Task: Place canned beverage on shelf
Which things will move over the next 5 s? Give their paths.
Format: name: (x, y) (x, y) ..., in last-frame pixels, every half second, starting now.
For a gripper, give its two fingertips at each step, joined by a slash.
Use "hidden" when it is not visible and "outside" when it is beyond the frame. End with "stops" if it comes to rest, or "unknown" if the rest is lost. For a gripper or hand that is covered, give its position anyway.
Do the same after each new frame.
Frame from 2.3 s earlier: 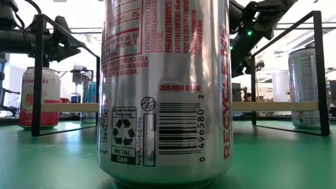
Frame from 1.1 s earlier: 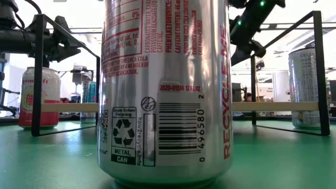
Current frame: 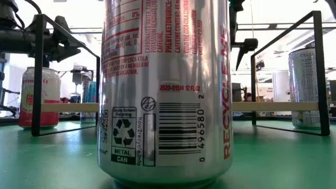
robot's right gripper: (211, 76)/(232, 78) (206, 71)/(225, 75) (207, 76)/(224, 80) (206, 84)/(223, 88) (208, 78)/(224, 83) (209, 82)/(223, 88) (207, 92)/(222, 97) (208, 93)/(220, 96) (202, 89)/(218, 91) (200, 90)/(211, 90) (196, 92)/(204, 93)

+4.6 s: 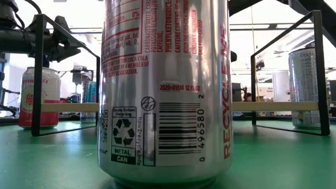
robot's right gripper: (200, 90)/(210, 90) (196, 92)/(205, 93) (195, 92)/(205, 94) (192, 91)/(206, 94) (190, 89)/(209, 93) (192, 85)/(212, 91) (187, 79)/(206, 86) (188, 78)/(206, 85) (181, 70)/(190, 79) (189, 49)/(182, 64) (192, 62)/(181, 74)

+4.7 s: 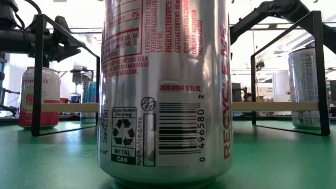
robot's right gripper: (192, 54)/(182, 68) (192, 66)/(181, 78) (195, 63)/(189, 81) (188, 76)/(196, 92) (187, 74)/(196, 87) (189, 79)/(200, 91) (190, 87)/(202, 95) (189, 91)/(202, 91) (196, 92)/(208, 92) (201, 99)/(216, 96) (198, 101)/(214, 97)

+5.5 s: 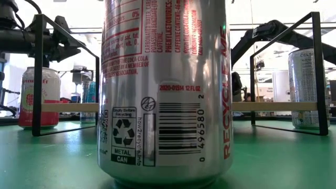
robot's right gripper: (195, 100)/(212, 98) (193, 99)/(211, 98) (191, 97)/(208, 97) (190, 97)/(208, 98) (189, 96)/(206, 98) (190, 95)/(205, 97) (191, 92)/(202, 93) (193, 67)/(207, 67) (212, 39)/(233, 37) (215, 29)/(240, 27) (208, 32)/(232, 31)

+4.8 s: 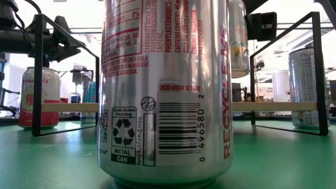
robot's right gripper: (217, 31)/(242, 31) (200, 34)/(223, 32) (191, 32)/(215, 32) (182, 32)/(206, 32) (180, 46)/(205, 46) (191, 49)/(218, 50) (196, 46)/(225, 48) (194, 50)/(226, 51) (188, 44)/(224, 46) (194, 32)/(229, 30) (177, 51)/(198, 49)

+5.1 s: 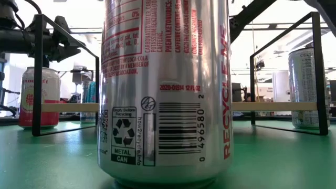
robot's right gripper: (173, 60)/(191, 57) (158, 78)/(169, 76) (154, 79)/(168, 78) (156, 84)/(171, 84) (157, 91)/(173, 89) (157, 93)/(171, 90) (156, 87)/(167, 86) (157, 51)/(171, 48) (168, 50)/(187, 47) (165, 53)/(187, 50) (170, 51)/(193, 49)

